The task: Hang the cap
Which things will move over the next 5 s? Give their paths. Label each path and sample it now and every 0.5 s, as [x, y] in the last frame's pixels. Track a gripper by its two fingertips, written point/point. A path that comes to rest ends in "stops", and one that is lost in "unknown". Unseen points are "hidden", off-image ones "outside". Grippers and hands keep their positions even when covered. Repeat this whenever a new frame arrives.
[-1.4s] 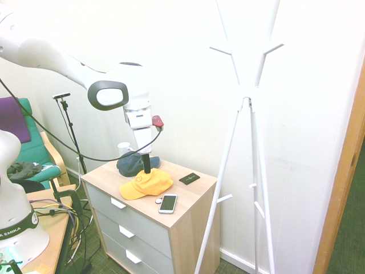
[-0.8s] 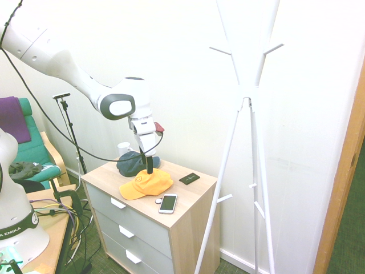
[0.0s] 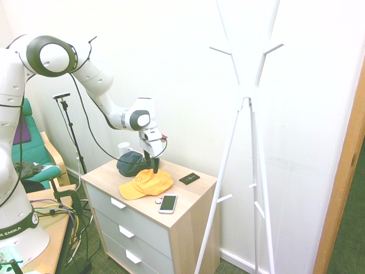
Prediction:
yellow baseball cap: [147, 184] [147, 184] [147, 184] [148, 185] [154, 186] [171, 177] [180, 155] [183, 121] [185, 89] [187, 56] [191, 50]
gripper: [155, 172]/[149, 166] [158, 172]/[151, 167] [160, 172]/[154, 168] [158, 173]/[155, 171] [161, 173]/[160, 172] [172, 159]/[171, 159] [178, 134]/[177, 135] [177, 97]/[177, 99] [176, 57]/[176, 59] [178, 23]/[178, 26] [187, 27]/[187, 30]

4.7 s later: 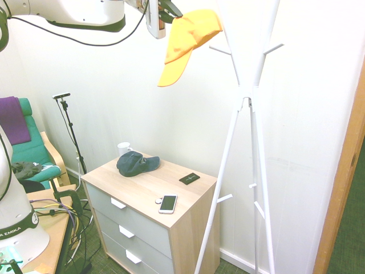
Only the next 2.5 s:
yellow baseball cap: [188, 43] [193, 54] [198, 66] [204, 75] [209, 82] [214, 87]
gripper: [180, 19]/[180, 22] [189, 34]/[189, 37] [192, 52]/[191, 54] [191, 55]/[190, 57] [191, 49]/[189, 62] [187, 57]/[183, 73]

